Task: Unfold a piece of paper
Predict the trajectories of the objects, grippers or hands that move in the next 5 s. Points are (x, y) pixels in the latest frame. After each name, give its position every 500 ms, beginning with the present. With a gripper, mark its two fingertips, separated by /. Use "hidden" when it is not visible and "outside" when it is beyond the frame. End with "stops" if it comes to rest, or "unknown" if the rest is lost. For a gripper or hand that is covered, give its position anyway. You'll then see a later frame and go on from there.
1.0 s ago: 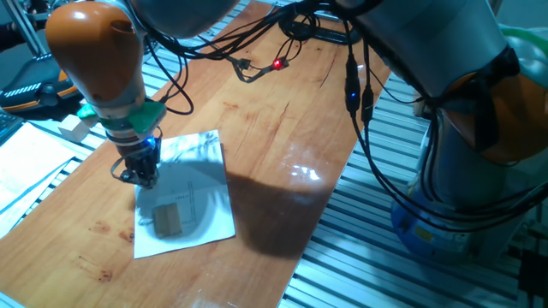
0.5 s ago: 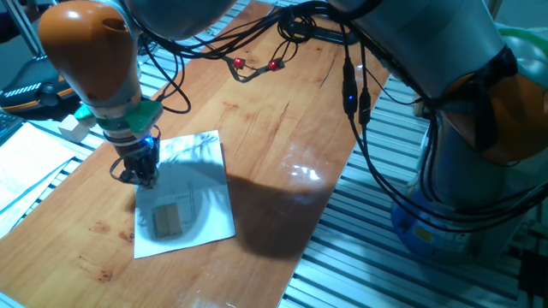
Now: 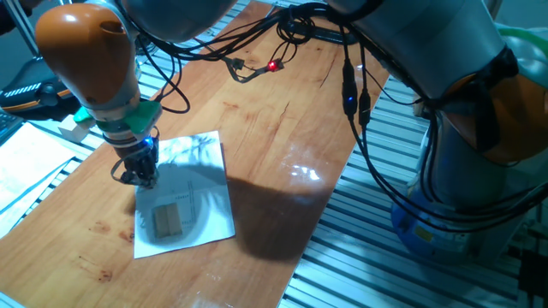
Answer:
gripper: (149, 182)/(149, 182) (148, 186)/(148, 186) (148, 188)/(148, 188) (149, 189)/(149, 189) (149, 190)/(149, 190) (153, 182)/(153, 181) (165, 177)/(165, 177) (171, 181)/(171, 181) (171, 183)/(171, 183) (170, 180)/(170, 179) (160, 170)/(160, 170)

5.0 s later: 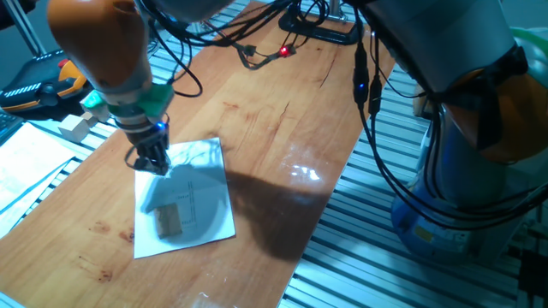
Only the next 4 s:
gripper: (160, 170)/(160, 170) (155, 165)/(155, 165) (163, 159)/(163, 159) (165, 158)/(165, 158) (166, 159)/(166, 159) (166, 159)/(166, 159) (166, 158)/(166, 158) (166, 159)/(166, 158) (173, 137)/(173, 137)

